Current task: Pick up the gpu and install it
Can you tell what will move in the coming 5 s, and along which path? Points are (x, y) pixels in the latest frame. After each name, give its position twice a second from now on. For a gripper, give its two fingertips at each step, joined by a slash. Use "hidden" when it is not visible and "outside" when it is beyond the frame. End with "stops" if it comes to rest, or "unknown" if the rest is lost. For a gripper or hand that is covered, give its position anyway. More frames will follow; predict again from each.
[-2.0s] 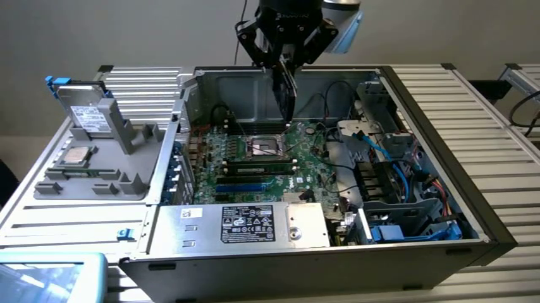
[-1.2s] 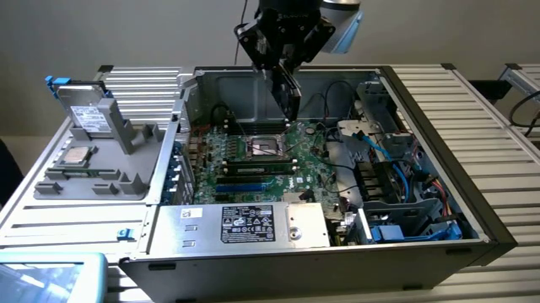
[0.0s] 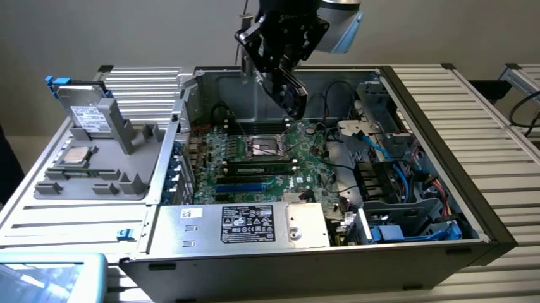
green graphics card with black cooler: (278, 82) (275, 82) (273, 82) (271, 83) (270, 84) (268, 85) (268, 86) (267, 88) (265, 89) stops
gripper: (280, 84)/(270, 87) (279, 84)/(269, 88) (278, 85)/(269, 89) (277, 85)/(268, 90) (276, 86)/(268, 92) (275, 87)/(268, 93) (274, 88)/(269, 95) (273, 89)/(269, 96) (273, 91)/(269, 98) stops

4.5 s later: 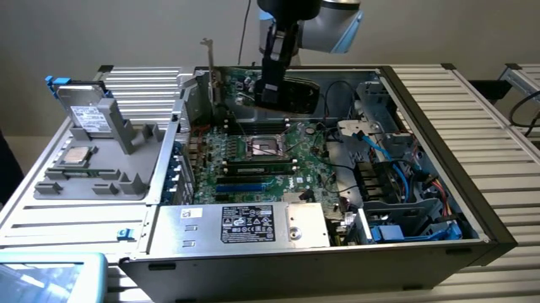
green graphics card with black cooler: (264, 90) (264, 92) (265, 93) (266, 95) (265, 97) (262, 99) (258, 102) (253, 104) (248, 106) (247, 111) (246, 116)
gripper: (272, 92)/(270, 99) (272, 94)/(271, 101) (274, 95)/(274, 103) (275, 97)/(276, 105) (275, 98)/(275, 105) (272, 100)/(272, 107) (267, 103)/(268, 110) (262, 104)/(262, 111) (257, 107)/(257, 114) (255, 111)/(255, 118) (255, 116)/(255, 124)

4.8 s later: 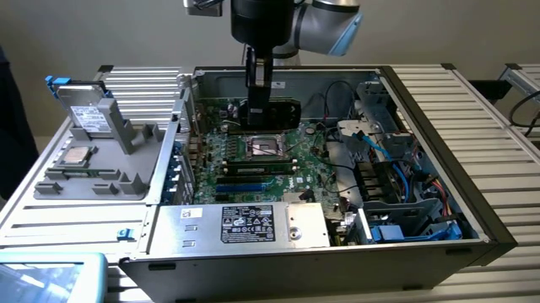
green graphics card with black cooler: (246, 114) (245, 119) (244, 124) (243, 129) (242, 134) (242, 139) (241, 143) (240, 146) (240, 148) (240, 151) (240, 154)
gripper: (255, 114)/(255, 121) (255, 120)/(255, 128) (254, 127)/(254, 134) (253, 131)/(253, 139) (250, 134)/(250, 142) (249, 139)/(249, 147) (249, 143)/(249, 151) (249, 146)/(249, 154) (249, 148)/(248, 156) (249, 149)/(248, 158) (248, 153)/(248, 162)

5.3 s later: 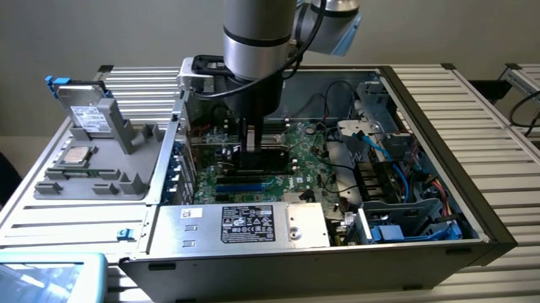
green graphics card with black cooler: (240, 157) (239, 160) (239, 163) (239, 165) (239, 167) (238, 169) (237, 169) stops
gripper: (248, 155)/(248, 164) (247, 159)/(247, 168) (247, 162)/(247, 171) (247, 164)/(247, 172) (247, 167)/(247, 175) (247, 169)/(247, 177) (247, 170)/(246, 178) stops

